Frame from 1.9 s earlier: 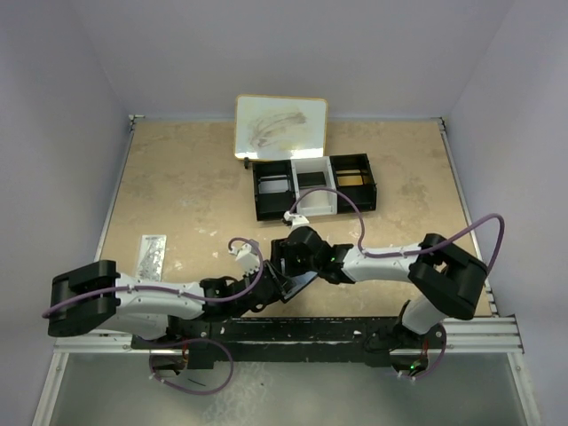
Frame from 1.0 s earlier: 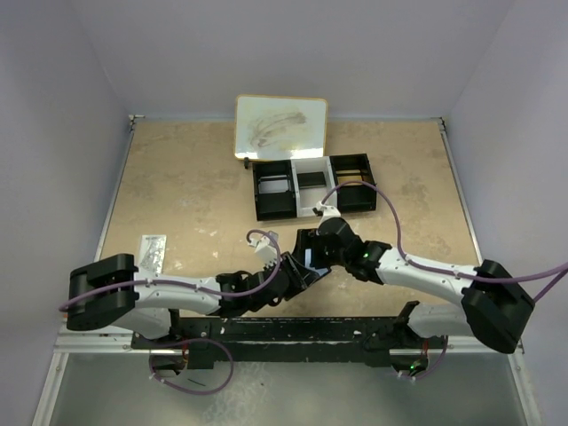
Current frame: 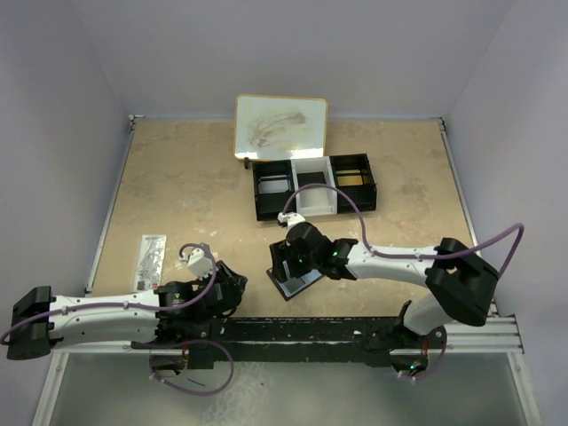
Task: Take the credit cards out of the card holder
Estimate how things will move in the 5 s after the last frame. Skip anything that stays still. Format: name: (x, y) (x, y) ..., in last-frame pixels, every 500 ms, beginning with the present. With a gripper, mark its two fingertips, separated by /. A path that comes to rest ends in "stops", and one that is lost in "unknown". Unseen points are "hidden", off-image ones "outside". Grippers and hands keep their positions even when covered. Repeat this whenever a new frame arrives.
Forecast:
robot's left gripper: (238, 282)/(245, 278) (238, 281)/(245, 277) (242, 280)/(250, 277) (245, 282)/(253, 278) (243, 280)/(251, 276) (254, 280)/(262, 276) (274, 286)/(282, 282) (282, 287)/(290, 283) (283, 286)/(287, 284) (288, 280)/(291, 279) (297, 275)/(304, 272)
robot's right gripper: (273, 273)/(292, 265) (273, 277)/(291, 267) (272, 279)/(287, 272) (267, 275)/(285, 267) (269, 275)/(285, 268) (271, 273)/(284, 268) (271, 272)/(284, 268) (271, 272)/(283, 268) (270, 272)/(283, 268) (274, 264)/(293, 257) (305, 249)/(326, 248)

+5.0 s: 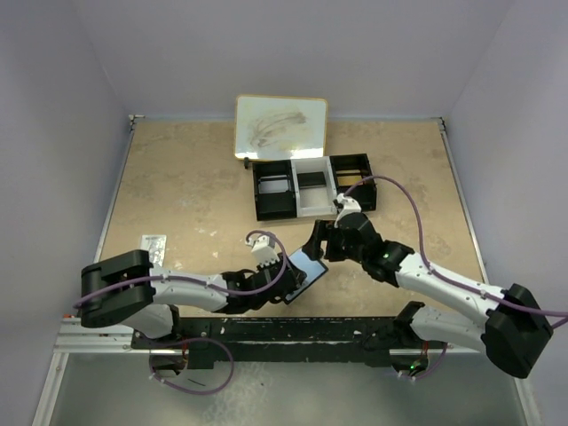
black credit card: hidden hidden (310, 267) (308, 266) (301, 262) (296, 267) stops
silver card with dark stripe: hidden hidden (291, 279) (289, 279) (288, 282) (308, 284) stops
robot's left gripper: (297, 275)/(304, 273) (300, 270)/(315, 267) (301, 267)/(320, 264) (276, 250)/(297, 248) (275, 264)/(295, 265) (290, 290)/(306, 291) (278, 279)/(295, 280) (263, 259)/(285, 260) (271, 257)/(293, 258) (279, 259)/(296, 261) (280, 265)/(293, 267)
robot's right gripper: (303, 248)/(325, 247) (318, 259)/(339, 263) (323, 262)/(342, 270) (314, 271)/(332, 279) (300, 261)/(320, 267) (282, 255)/(300, 253) (295, 241)/(314, 241) (301, 266)/(313, 270) (299, 271)/(308, 275) (298, 274)/(304, 277) (299, 273)/(302, 276)

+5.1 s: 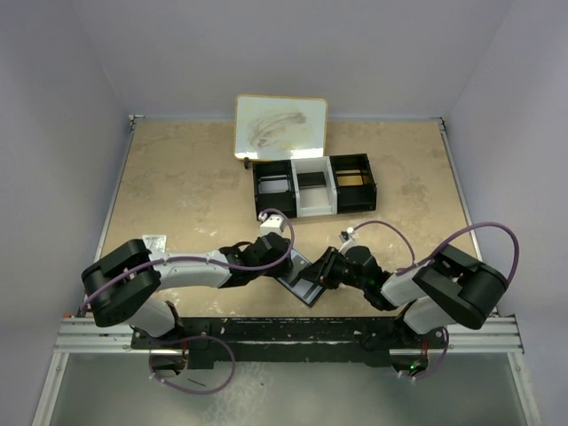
black credit card: (296, 270) (298, 271) (300, 273) (301, 273) (301, 273) (301, 273) (302, 274) (304, 275) (305, 275) (310, 271) (323, 248)
robot's left gripper: (280, 264)/(292, 266) (278, 264)/(287, 265) (270, 264)/(280, 265) (289, 263)/(300, 264) (288, 265)/(297, 265) (289, 265)/(298, 265) (289, 265)/(297, 265) (289, 265)/(298, 265) (290, 265)/(298, 265) (290, 264)/(297, 264) (277, 261)/(288, 261)
robot's right gripper: (299, 273)/(302, 276) (301, 275)/(301, 275) (306, 277)/(306, 277) (306, 277)/(306, 277) (306, 275)/(308, 276) (303, 271)/(307, 275) (302, 275)/(303, 275) (308, 275)/(309, 276) (308, 274)/(310, 276) (311, 273)/(311, 273) (327, 242)/(327, 242)

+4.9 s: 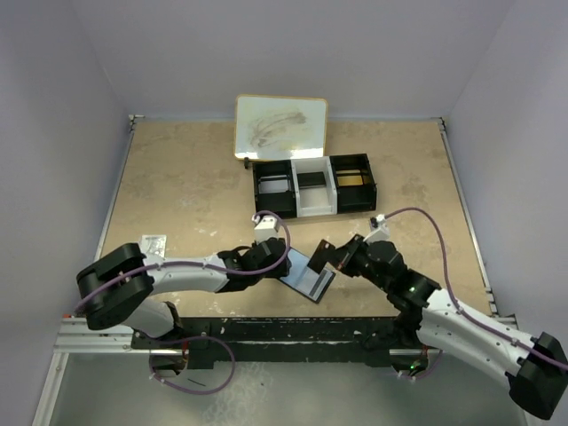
black credit card: (321, 256) (332, 214) hidden hidden hidden hidden hidden hidden hidden hidden hidden
robot's left gripper: (281, 263)/(290, 263) (248, 252)/(272, 252) (217, 219)/(246, 214) (177, 217)/(207, 210) (167, 219)/(198, 210) (163, 220)/(194, 211) (163, 220)/(194, 211) (164, 220)/(195, 212) stops
robot's right gripper: (324, 254)/(324, 254) (333, 210)/(333, 210) (333, 182)/(333, 182) (321, 169)/(321, 169) (313, 175)/(313, 175) (310, 172)/(310, 172) (311, 172)/(311, 172) (311, 176)/(311, 176) (309, 182)/(311, 175) stops

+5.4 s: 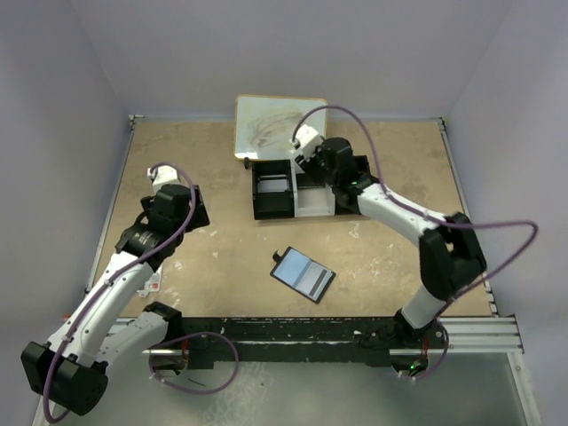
open card holder with blue sleeves: (303, 275) (301, 276) (291, 281) (282, 287) (278, 285) (281, 284) (283, 283) stops
silver card with dark stripe: (314, 281) (311, 283) (297, 291) (283, 300) (277, 299) (273, 293) (274, 292) (276, 291) (279, 289) (282, 288) (284, 287)
robot's left gripper: (170, 219)/(201, 211) (201, 221)/(228, 216) (239, 261)/(261, 258) (241, 276)/(263, 271) (258, 280)/(277, 276) (278, 259)/(295, 257) (256, 262)/(270, 260) (260, 289)/(272, 287) (264, 291)/(267, 291) stops
robot's right gripper: (308, 166)/(319, 156) (317, 249)/(329, 246) (306, 271)/(319, 269) (287, 289)/(300, 287) (287, 294)/(298, 292) (286, 298)/(296, 299) (284, 282)/(291, 281) (281, 286)/(286, 285) (283, 287)/(286, 287) (286, 288)/(287, 288) (292, 283)/(292, 283)

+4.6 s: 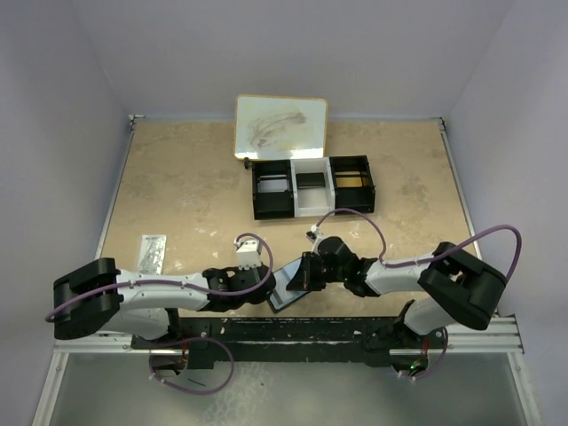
silver card with dark stripe: (283, 288) (285, 286) (287, 285) (288, 284) (289, 283) (290, 283) (290, 282) (290, 282) (292, 282) (293, 282) (297, 281)
robot's left gripper: (265, 288)/(267, 288) (266, 287)/(267, 287) (274, 279)/(278, 279) (273, 284)/(275, 284) (272, 285)/(273, 285) (271, 284)/(273, 284) (271, 284)/(272, 284) (267, 284)/(270, 284) (277, 285)/(283, 284) stops
robot's right gripper: (287, 287)/(287, 287) (292, 283)/(292, 283) (292, 283)/(292, 283) (292, 283)/(292, 283) (291, 282)/(293, 282) (289, 284)/(290, 284) (295, 279)/(295, 279) (294, 281)/(294, 281) (295, 282)/(295, 282) (297, 280)/(297, 281) (301, 277)/(301, 277)

